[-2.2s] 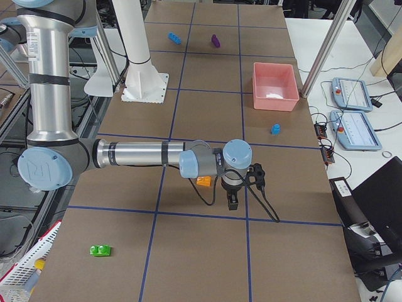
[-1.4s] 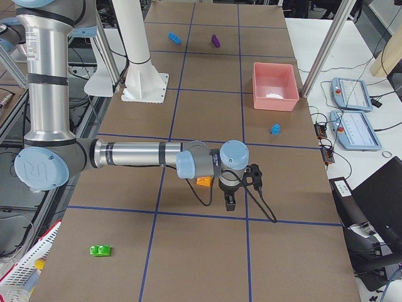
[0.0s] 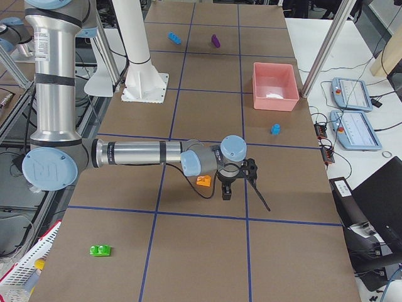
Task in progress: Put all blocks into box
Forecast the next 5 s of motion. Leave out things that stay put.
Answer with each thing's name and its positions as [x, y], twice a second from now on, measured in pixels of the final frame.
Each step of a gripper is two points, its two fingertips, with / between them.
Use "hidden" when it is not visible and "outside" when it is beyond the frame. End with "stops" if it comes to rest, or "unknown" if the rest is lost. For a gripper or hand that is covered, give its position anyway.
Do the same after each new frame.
orange block: [203, 181] [203, 181] [203, 181] [206, 177] [216, 163] [231, 142] [251, 111] [268, 86] [266, 89] [264, 92] hidden
purple block: [215, 41] [215, 41] [215, 41] [215, 41] [215, 41] [215, 41] [215, 41] [215, 41] [215, 41] [215, 41] [226, 45]
robot's left gripper: outside/[219, 2] outside/[219, 3] [220, 1]/[218, 6] [220, 11]/[217, 16] [221, 25]/[215, 29] [220, 32]/[212, 35] [218, 37]/[208, 39] [218, 40]/[209, 43] [217, 43]/[211, 44] [216, 43]/[213, 44] [224, 44]/[221, 45]
robot's right gripper: [223, 176]/[225, 196] [218, 168]/[217, 185] [209, 170]/[207, 187] [206, 175]/[204, 189] [209, 173]/[208, 179] [237, 133]/[237, 139] [262, 97]/[260, 101] [270, 83]/[268, 87] [268, 81]/[267, 85] [269, 80]/[267, 85] [273, 72]/[268, 83]

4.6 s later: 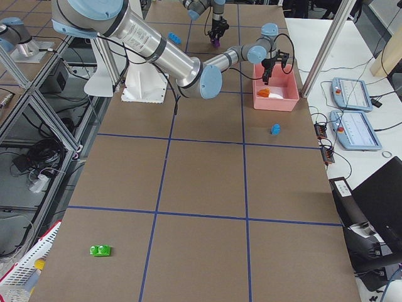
purple block: [215, 41] [230, 47] [244, 53] [256, 63] [266, 76] [270, 81] [270, 81] [270, 81] [270, 81] hidden hidden
small blue block: [275, 130] [275, 130] [275, 130] [275, 130] [275, 130] [275, 130] [275, 130] [275, 130] [277, 127] [290, 104] [280, 100]
robot's left gripper: [217, 43]/[213, 44] [229, 45]/[225, 47] [246, 52]/[244, 54] [264, 62]/[263, 65] [275, 65]/[274, 69] [276, 58]/[274, 65] [263, 50]/[261, 57] [244, 38]/[240, 43] [223, 28]/[216, 34] [205, 30]/[198, 36] [194, 31]/[186, 35]
robot's right gripper: [269, 79]/[267, 85] [274, 74]/[269, 85] [274, 94]/[270, 108] [282, 113]/[278, 126] [286, 119]/[283, 132] [278, 122]/[277, 134] [275, 123]/[275, 135] [274, 123]/[275, 134] [274, 126]/[275, 132] [288, 103]/[287, 107] [284, 83]/[283, 88]

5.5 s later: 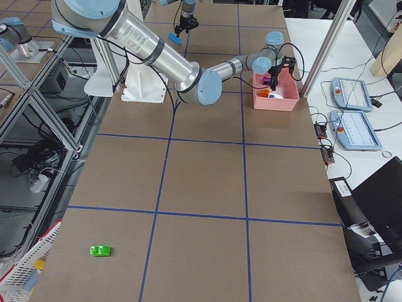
long blue block: [175, 38] [175, 38] [175, 38] [174, 36] [189, 38] [209, 40] [237, 48] [260, 55] [273, 60] [279, 68] [277, 77]
robot's left gripper: [186, 34]/[177, 38] [179, 37]/[171, 41] [179, 37]/[170, 41] [176, 38]/[173, 40] [184, 37]/[181, 38] [209, 41]/[206, 43] [239, 46]/[238, 49] [265, 58]/[265, 60] [278, 62]/[279, 64] [280, 62]/[282, 65] [280, 58]/[282, 65]
robot's right gripper: [275, 82]/[274, 90] [279, 77]/[276, 91] [278, 94]/[274, 110] [256, 130]/[252, 147] [224, 171]/[221, 190] [188, 201]/[185, 222] [148, 218]/[145, 240] [120, 233]/[116, 256] [107, 243]/[103, 266] [104, 239]/[99, 263] [103, 241]/[98, 262]

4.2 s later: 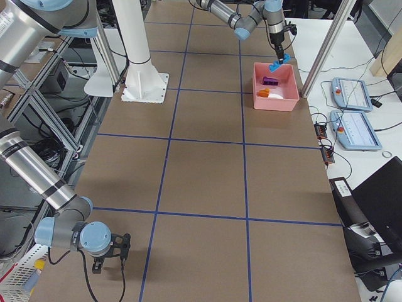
long blue block: [280, 62] [278, 72] [276, 82] [276, 86] stops
green block: hidden hidden hidden hidden hidden [252, 151] [259, 129] [266, 107] [272, 88] [268, 95] [268, 95]
robot's left gripper: [280, 62]/[281, 65] [280, 61]/[282, 65] [280, 58]/[283, 64] [279, 56]/[282, 63] [269, 41]/[267, 49] [260, 18]/[256, 24] [253, 8]/[249, 14] [248, 2]/[244, 7] outside/[235, 4] outside/[225, 3] outside/[223, 2]
robot's right gripper: [105, 242]/[100, 266] [103, 240]/[98, 263] [103, 245]/[100, 256] [138, 229]/[137, 237] [213, 195]/[213, 203] [253, 144]/[253, 150] [265, 102]/[265, 106] [274, 88]/[274, 92] [273, 87]/[272, 91] [275, 84]/[273, 94] [270, 105]/[268, 120]

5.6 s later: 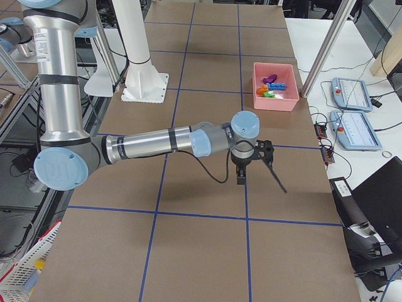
robot's right gripper: [239, 162]/[240, 182] [213, 193]/[214, 216] [210, 198]/[211, 221] [207, 199]/[209, 222] [205, 203]/[205, 226] stops

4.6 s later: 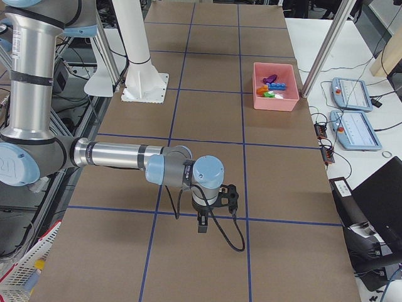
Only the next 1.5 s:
robot's right gripper: [202, 204]/[202, 227] [203, 203]/[203, 226] [206, 199]/[207, 222] [207, 197]/[208, 220]

